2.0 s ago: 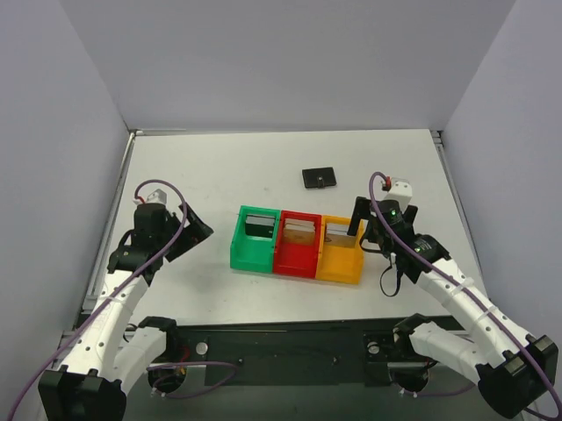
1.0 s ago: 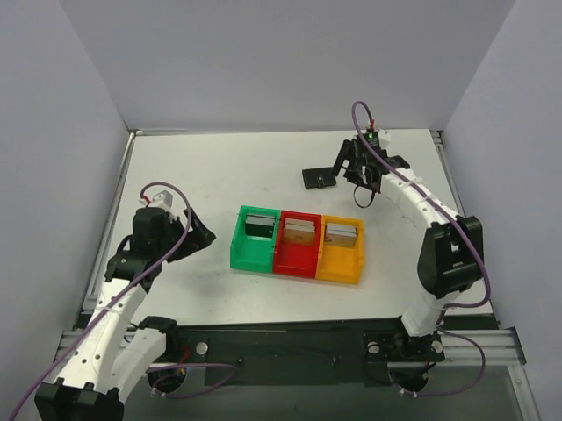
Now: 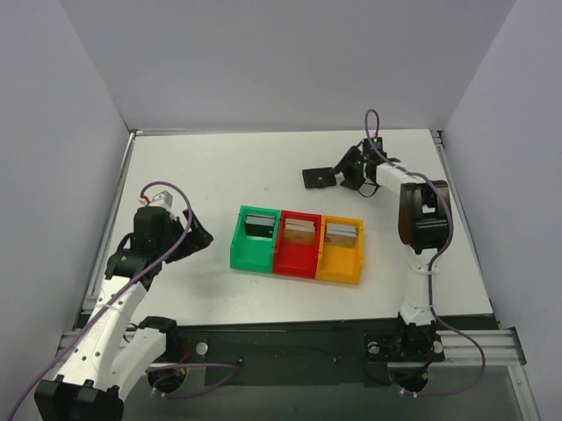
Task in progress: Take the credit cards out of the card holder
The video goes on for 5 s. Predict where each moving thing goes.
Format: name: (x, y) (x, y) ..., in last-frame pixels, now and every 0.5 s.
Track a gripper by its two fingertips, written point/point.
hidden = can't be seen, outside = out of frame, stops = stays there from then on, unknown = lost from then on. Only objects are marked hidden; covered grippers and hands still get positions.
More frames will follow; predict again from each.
black card holder with blue sleeves: (319, 178) (315, 177) (315, 177) (329, 176) (345, 183) (350, 185) (350, 185) (350, 185) (353, 185) (355, 183) (329, 173)
robot's right gripper: (330, 174)/(338, 182) (329, 177)/(331, 179) (330, 179)/(330, 179) (336, 147)/(336, 147) (333, 152)/(343, 158) (332, 179)/(356, 184) (331, 177)/(353, 177) (339, 186)/(355, 186) (346, 188)/(349, 188) (350, 186)/(350, 186) (332, 176)/(332, 176)

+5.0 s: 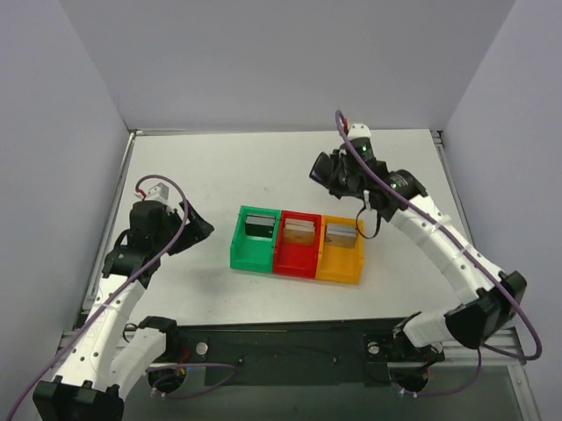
black card holder with blue sleeves: (327, 172) (282, 262) (288, 281) (294, 300) (294, 313) (294, 313) (294, 313) (294, 313) (295, 308) (296, 299) (288, 280)
robot's left gripper: (190, 239)/(212, 227) (197, 243)/(217, 231) (204, 252)/(222, 241) (206, 255)/(224, 244) (213, 259)/(231, 248) (213, 257)/(231, 246) (211, 258)/(230, 247) (211, 258)/(229, 247) (210, 258)/(229, 247) (210, 258)/(229, 247) (208, 230)/(226, 221)
robot's right gripper: (328, 183)/(328, 183) (288, 269)/(288, 269) (286, 307)/(286, 307) (297, 307)/(297, 307) (297, 315)/(303, 314) (297, 322)/(312, 311) (298, 335)/(309, 316) (298, 332)/(306, 314) (299, 325)/(302, 318) (299, 316)/(299, 316) (295, 267)/(295, 267)

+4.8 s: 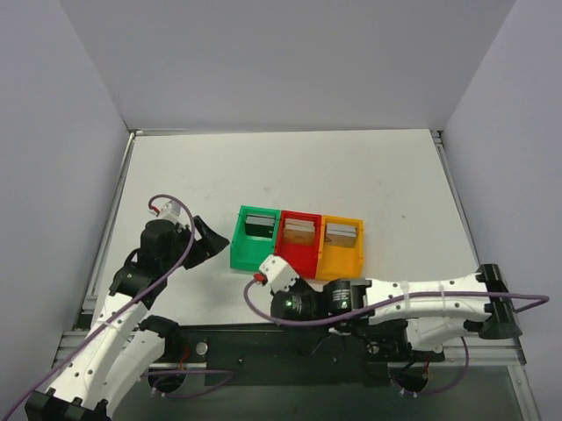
black card holder with blue sleeves: (296, 294) (278, 263) (264, 250) (258, 251) (257, 239) (258, 225) (262, 237) (265, 243) stops
robot's left gripper: (208, 252)/(228, 241) (234, 214)/(241, 213) (243, 219)/(235, 235) (256, 237)/(249, 248) (255, 240)/(255, 241) (255, 220)/(257, 220) (257, 232)/(259, 232) stops
robot's right gripper: (293, 300)/(293, 300) (289, 250)/(289, 250) (270, 258)/(270, 258) (271, 261)/(271, 261) (275, 264)/(276, 256) (281, 249)/(294, 241) (274, 249)/(293, 239) (268, 249)/(286, 241) (269, 245)/(280, 240) (271, 243)/(273, 243) (277, 242)/(277, 242)

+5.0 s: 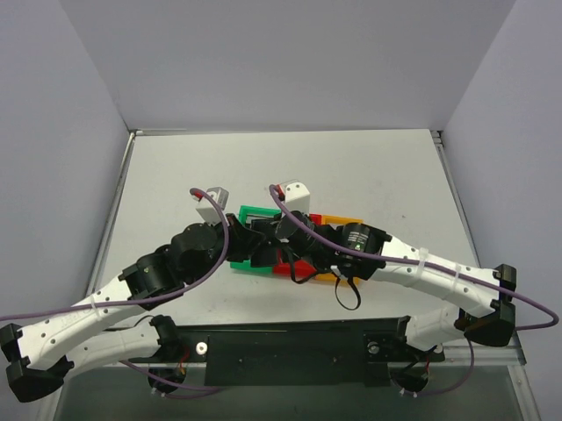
black card holder with blue sleeves: (264, 243) (261, 244) (277, 247) (288, 253) (291, 256) (294, 256) (306, 252) (314, 246) (315, 243) stops
robot's left gripper: (259, 234)/(261, 234) (254, 234)/(256, 234) (269, 235)/(270, 236) (282, 243)/(282, 244) (287, 244)/(286, 245) (290, 246)/(289, 247) (287, 239)/(280, 245) (299, 242)/(295, 246) (300, 241)/(298, 247) (297, 243)/(297, 246) (294, 244)/(295, 247)
robot's right gripper: (278, 242)/(278, 242) (301, 245)/(306, 243) (302, 248)/(318, 240) (306, 253)/(318, 246) (306, 260)/(315, 252) (299, 258)/(301, 256) (311, 252)/(311, 252) (318, 250)/(318, 250) (327, 245)/(327, 245) (329, 244)/(329, 244) (323, 248)/(323, 248)

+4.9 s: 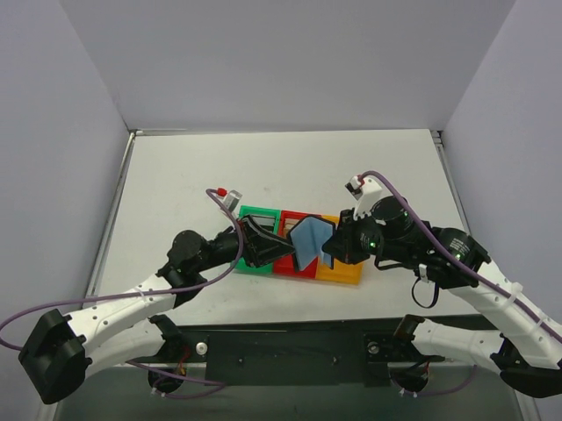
black card holder with blue sleeves: (312, 242) (309, 244) (306, 246) (304, 247) (306, 247) (309, 247) (306, 248) (304, 253) (309, 259) (313, 260) (316, 259)
robot's left gripper: (294, 244)/(294, 248) (292, 244)/(292, 244) (291, 241)/(293, 246) (291, 243)/(292, 244) (291, 245)/(291, 246) (303, 237)/(305, 238) (289, 246)/(292, 247) (290, 249)/(293, 251) (293, 257)/(295, 259) (293, 253)/(294, 254) (290, 246)/(294, 255)
robot's right gripper: (323, 248)/(323, 248) (322, 249)/(322, 249) (321, 252)/(321, 252) (318, 253)/(324, 250) (314, 256)/(327, 248) (304, 250)/(320, 243) (315, 243)/(334, 237) (307, 244)/(327, 240) (317, 243)/(336, 237) (317, 251)/(321, 248) (320, 254)/(320, 254)

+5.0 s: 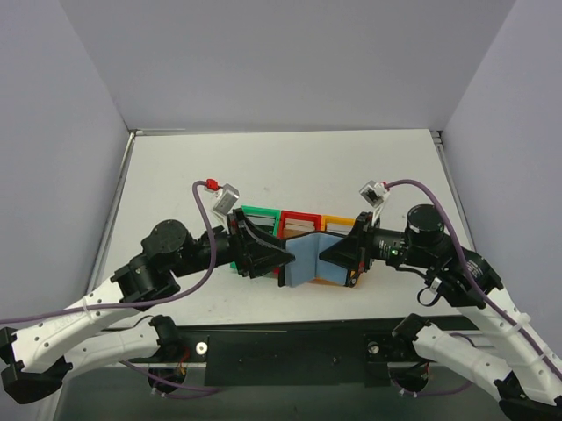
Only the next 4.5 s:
black card holder with blue sleeves: (316, 259) (317, 257) (316, 257) (316, 256) (318, 256) (320, 255) (322, 254) (317, 252) (320, 250) (321, 247)
robot's left gripper: (288, 245)/(293, 255) (290, 248)/(293, 255) (291, 251)/(293, 256) (289, 253)/(290, 257) (290, 253)/(290, 253) (296, 252)/(296, 252) (299, 251)/(299, 251) (290, 249)/(290, 249) (298, 246)/(298, 246) (299, 246)/(299, 246)
robot's right gripper: (320, 254)/(320, 254) (320, 252)/(320, 252) (319, 252)/(319, 252) (320, 251)/(320, 251) (316, 253)/(323, 246) (313, 249)/(325, 243) (309, 252)/(323, 245) (320, 249)/(336, 243) (314, 249)/(334, 237) (310, 247)/(333, 235)

